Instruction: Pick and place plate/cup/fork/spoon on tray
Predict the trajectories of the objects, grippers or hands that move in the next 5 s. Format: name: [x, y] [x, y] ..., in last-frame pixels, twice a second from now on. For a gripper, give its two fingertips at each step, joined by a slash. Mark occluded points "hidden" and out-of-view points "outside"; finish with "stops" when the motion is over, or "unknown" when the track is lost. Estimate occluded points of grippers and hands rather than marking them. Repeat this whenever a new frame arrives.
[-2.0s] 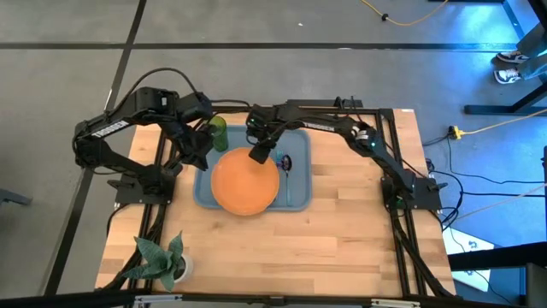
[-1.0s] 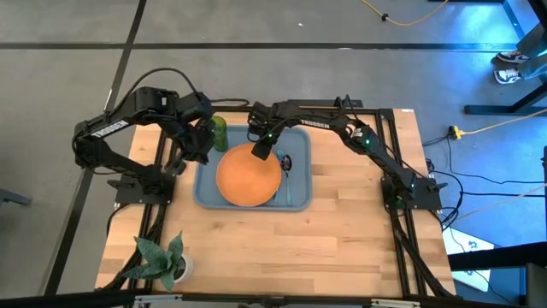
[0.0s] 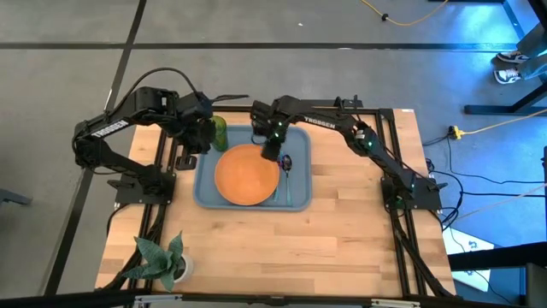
orange plate: [247, 175] [247, 175] [248, 175] [251, 176] [252, 176] [257, 178] [266, 182] stops
blue tray: [252, 168] [252, 168] [254, 168] [257, 169] [258, 170] [264, 171] [272, 175] stops
green cup: [216, 133] [216, 133] [218, 134] [220, 135] [221, 135] [225, 137] [233, 141] stops
fork with teal handle: [278, 176] [278, 176] [279, 177] [282, 178] [284, 178] [288, 180] [297, 183] hidden hidden hidden [298, 183]
spoon with teal handle: [287, 180] [287, 180] [289, 180] [292, 181] [293, 182] [299, 183] [307, 187] stops
robot's right gripper: [269, 151]/[270, 148] [292, 176]/[292, 176] [310, 185]/[310, 184] [310, 182]/[310, 182] [302, 188]/[303, 188] [318, 196]/[318, 196] [326, 201]/[326, 201] [306, 194]/[306, 194] [302, 193]/[302, 192] [297, 191]/[297, 190] [299, 183]/[299, 183]

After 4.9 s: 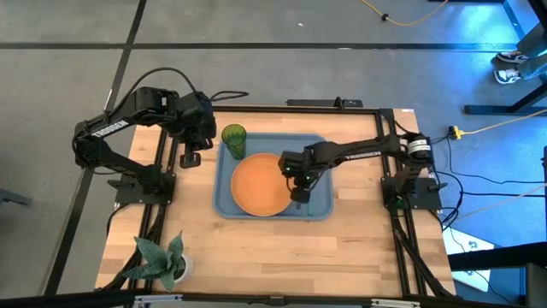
robot's right gripper: [297, 185]/[297, 184] [302, 187]/[302, 187] [306, 189]/[306, 188] [306, 184]/[306, 184] [309, 177]/[309, 177] [305, 179]/[305, 179] [317, 185]/[317, 185] [312, 171]/[312, 171] [312, 163]/[312, 163] stops

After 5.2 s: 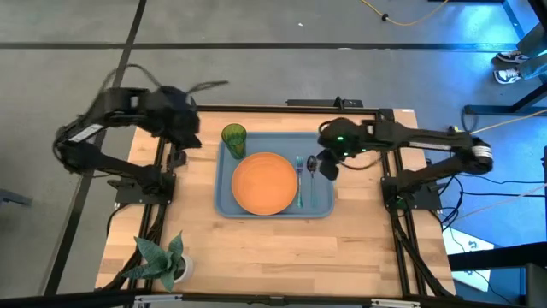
robot's left gripper: [201, 146]/[201, 148] [188, 148]/[188, 150] [161, 150]/[161, 152] [147, 150]/[146, 152] [146, 153]/[146, 155] [146, 153]/[146, 155] [167, 152]/[166, 154] [199, 163]/[199, 165] [208, 173]/[208, 174] [214, 179]/[214, 180] [215, 177]/[214, 178]
robot's right gripper: [316, 158]/[316, 158] [320, 157]/[320, 157] [326, 163]/[326, 163] [337, 165]/[336, 165] [344, 168]/[343, 168] [346, 172]/[346, 172] [348, 171]/[348, 171] [346, 172]/[346, 172] [341, 176]/[341, 176] [340, 182]/[340, 181] [340, 183]/[340, 182]

